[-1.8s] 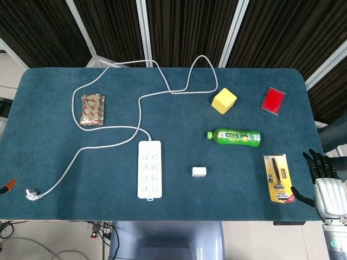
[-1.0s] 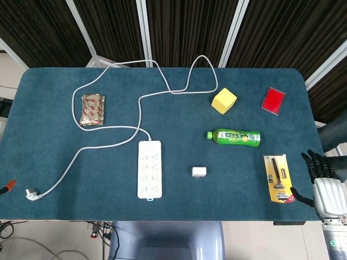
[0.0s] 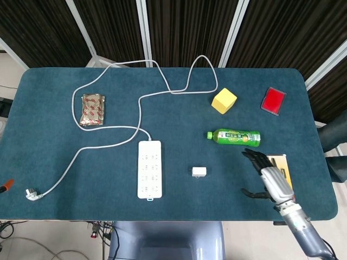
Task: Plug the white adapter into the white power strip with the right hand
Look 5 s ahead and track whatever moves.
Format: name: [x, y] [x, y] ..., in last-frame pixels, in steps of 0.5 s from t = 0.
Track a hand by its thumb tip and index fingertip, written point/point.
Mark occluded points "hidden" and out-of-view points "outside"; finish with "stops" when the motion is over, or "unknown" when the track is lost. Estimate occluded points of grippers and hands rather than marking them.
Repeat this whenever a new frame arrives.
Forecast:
right robot hand: [242, 190]/[242, 152] [229, 193]/[227, 164] [220, 195]/[215, 174] [224, 196]/[219, 175] [224, 193]/[220, 173] [221, 192]/[216, 172] [219, 192]/[214, 172] [219, 193]/[214, 173] [215, 192]/[210, 172] [213, 192]/[207, 172] [209, 191]/[203, 171]

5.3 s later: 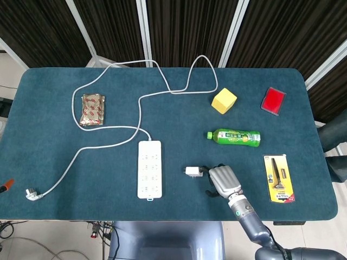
white adapter: [194, 172] [188, 171] [188, 171] [188, 171] [188, 171] [188, 171] [188, 170] [188, 170] [188, 171] [184, 169] [184, 166]
right robot hand: [207, 191]/[201, 171] [200, 189]/[194, 168] [198, 179]/[192, 151] [193, 177]/[188, 151] [187, 182]/[182, 157] [185, 179]/[182, 159] [187, 176]/[184, 161] [188, 175]/[187, 164] [187, 175]/[186, 164] [184, 174]/[183, 163] [184, 171]/[181, 159]

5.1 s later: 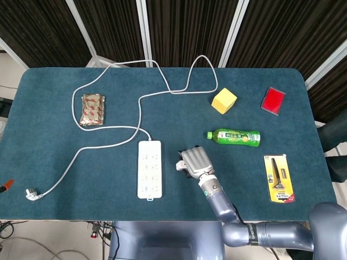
white adapter: [184, 165] [170, 159] [164, 154] [160, 151] [161, 152] [160, 153] hidden hidden hidden hidden hidden
right robot hand: [184, 171]/[181, 159] [170, 165]/[166, 153] [163, 160]/[160, 148] [159, 157]/[157, 146] [160, 158]/[157, 146] [160, 158]/[157, 147] [160, 159]/[157, 147] [160, 159]/[157, 147] [157, 160]/[153, 148] stops

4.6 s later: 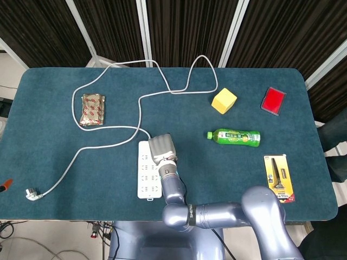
right robot hand: [156, 160]/[153, 148] [156, 160]/[152, 149] [155, 161]/[152, 149] [155, 161]/[151, 149] [155, 161]/[151, 150] [154, 162]/[151, 151] [153, 163]/[150, 152] [153, 163]/[150, 152] [154, 164]/[149, 150] [156, 166]/[147, 145] [168, 169]/[156, 139]

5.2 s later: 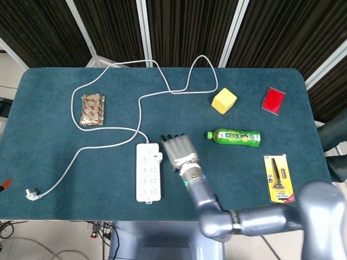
right robot hand: [175, 170]/[162, 136] [190, 172]/[179, 143] [182, 178]/[170, 150] [171, 183]/[158, 156] [167, 183]/[154, 157] [165, 183]/[153, 156] [164, 182]/[152, 155] [163, 182]/[151, 155] stops

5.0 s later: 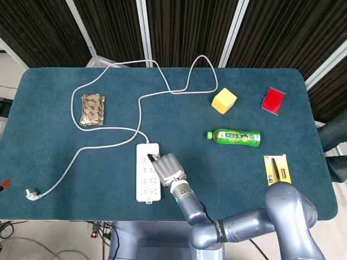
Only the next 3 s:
right robot hand: [162, 182]/[149, 155] [165, 183]/[151, 155] [167, 184]/[152, 156] [166, 183]/[153, 156] [173, 175]/[165, 148] [206, 157]/[202, 119] [262, 181]/[264, 146]
left robot hand: [10, 179]/[0, 146] [10, 179]/[0, 146] [9, 179]/[0, 146] [9, 179]/[0, 146] [10, 180]/[0, 146] [14, 181]/[0, 146] [19, 181]/[2, 145]

